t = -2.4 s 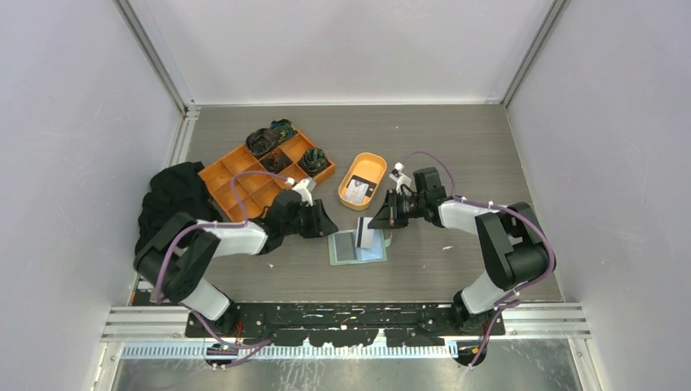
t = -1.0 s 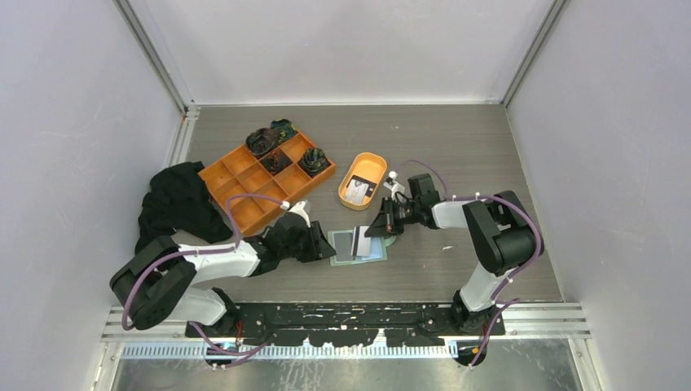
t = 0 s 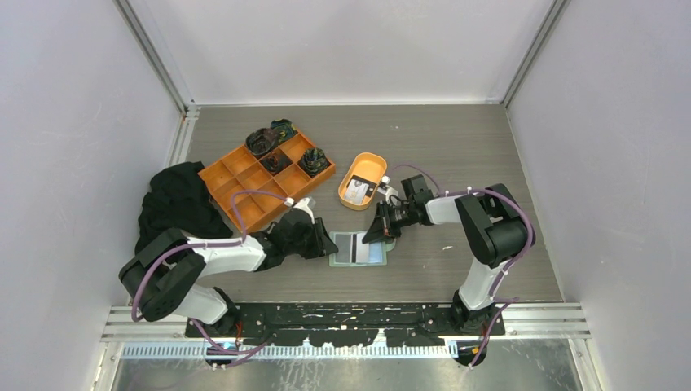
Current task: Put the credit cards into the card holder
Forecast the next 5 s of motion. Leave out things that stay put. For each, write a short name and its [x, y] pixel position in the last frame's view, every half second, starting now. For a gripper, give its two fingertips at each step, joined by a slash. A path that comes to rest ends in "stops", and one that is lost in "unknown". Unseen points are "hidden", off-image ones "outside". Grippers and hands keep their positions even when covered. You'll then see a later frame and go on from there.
robot's left gripper: [330, 250]/[337, 249] [331, 249]/[338, 248] [331, 249]/[338, 248] [331, 249]/[338, 248] [332, 249]/[339, 248] [333, 248]/[340, 247] [323, 238]/[331, 238] [366, 254]/[374, 256] [371, 257]/[378, 259] [366, 254]/[377, 257] [358, 251]/[372, 255]

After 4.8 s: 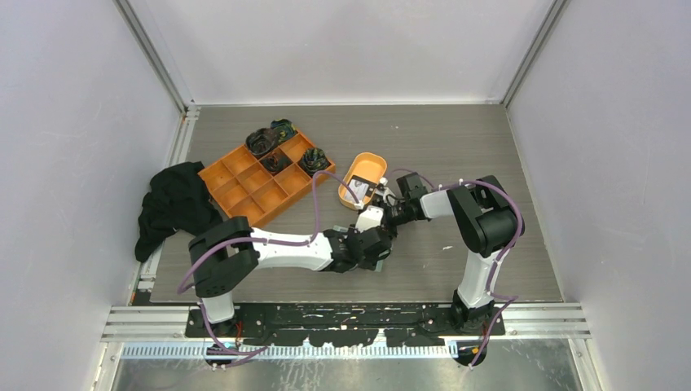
green card holder: [358, 249] [362, 247] [361, 245] [361, 245] [361, 245] [361, 245] [361, 243] [362, 243] [365, 242] stops
robot's left gripper: [360, 253]/[373, 256] [350, 246]/[366, 251] [319, 242]/[333, 243] [319, 240]/[332, 240] [327, 239]/[336, 237] [333, 237]/[340, 235] [330, 239]/[339, 237] [330, 238]/[338, 236] [337, 239]/[343, 236] [348, 241]/[350, 239] [348, 242]/[349, 241]

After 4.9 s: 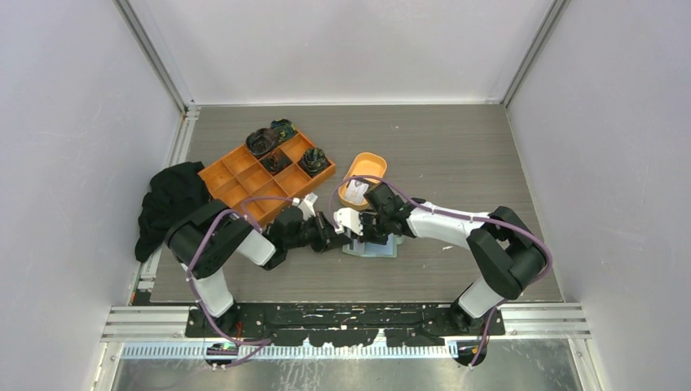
green card holder: [371, 240] [353, 245] [343, 249] [351, 251] stops
robot's left gripper: [350, 241]/[351, 241] [329, 233]/[331, 233] [326, 243]/[328, 244] [338, 248]/[349, 252] [352, 257]/[365, 261] [355, 257]/[364, 258] [330, 246]/[349, 250] [331, 250]/[344, 248] [335, 249]/[347, 247] [340, 248]/[347, 247] [342, 248]/[348, 247]
robot's right gripper: [364, 241]/[364, 240] [370, 228]/[371, 222] [372, 228]/[374, 223] [371, 229]/[373, 225] [370, 227]/[372, 224] [360, 235]/[361, 235] [366, 236]/[367, 235] [365, 237]/[366, 236] [365, 238]/[366, 236] [364, 234]/[366, 230] [363, 231]/[365, 225]

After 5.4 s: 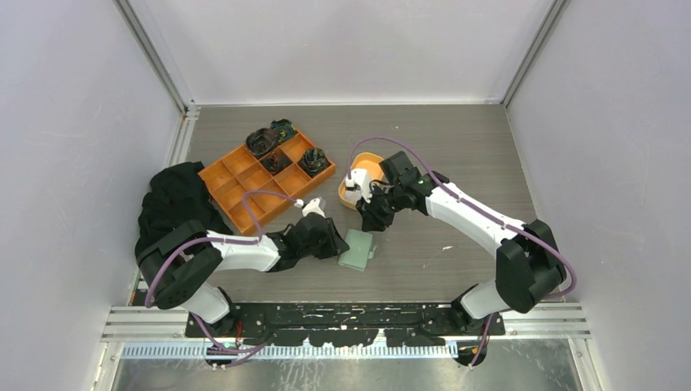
robot's left gripper: [342, 248]/[348, 247] [342, 248]/[347, 247] [341, 249]/[347, 247] [340, 251]/[343, 250] [345, 257]/[347, 255] [348, 251]/[350, 249] [349, 252]/[357, 244] [338, 248]/[355, 245] [324, 250]/[342, 265] [319, 255]/[337, 270] [324, 255]/[339, 262]
robot's right gripper: [363, 229]/[365, 223] [369, 234]/[370, 227] [373, 225]/[376, 220] [376, 236]/[379, 230] [375, 249]/[378, 236] [377, 243]/[382, 234] [376, 234]/[377, 232] [373, 232]/[373, 230] [367, 234]/[368, 231] [361, 237]/[361, 234] [359, 239]/[358, 235]

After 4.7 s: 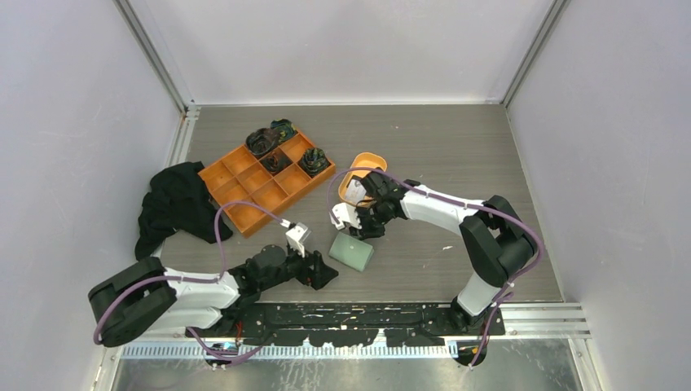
green card holder: [352, 252] [352, 252] [352, 253] [357, 258] [370, 270] [377, 265] stops
robot's left gripper: [320, 259]/[337, 270] [319, 249]/[335, 256] [328, 245]/[341, 251] [343, 247]/[343, 248] [353, 265]/[353, 265] [358, 263]/[359, 263] stops
robot's right gripper: [359, 239]/[358, 235] [358, 239]/[357, 236] [357, 240]/[356, 237] [358, 242]/[356, 234] [361, 237]/[362, 210] [379, 251]/[376, 230] [377, 253]/[374, 241] [376, 250]/[374, 244] [375, 249]/[374, 244] stops

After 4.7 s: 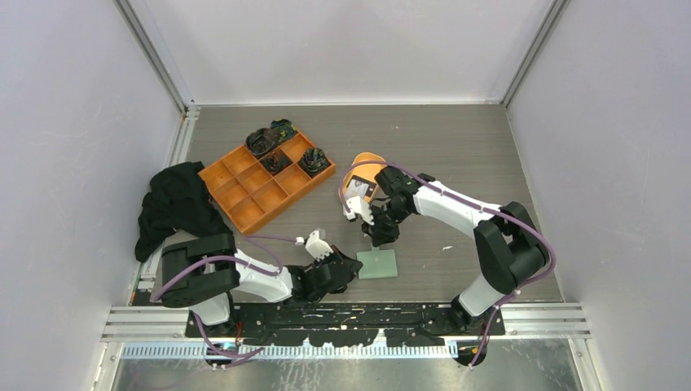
robot's right gripper: [373, 246]/[373, 242] [373, 244]/[373, 240] [373, 243]/[373, 243] [374, 245]/[374, 244] [373, 246]/[373, 242] [374, 248]/[373, 245] [374, 246]/[374, 243] [374, 246]/[374, 243] [374, 247]/[374, 245] [374, 247]/[374, 247] [379, 258]/[379, 258]

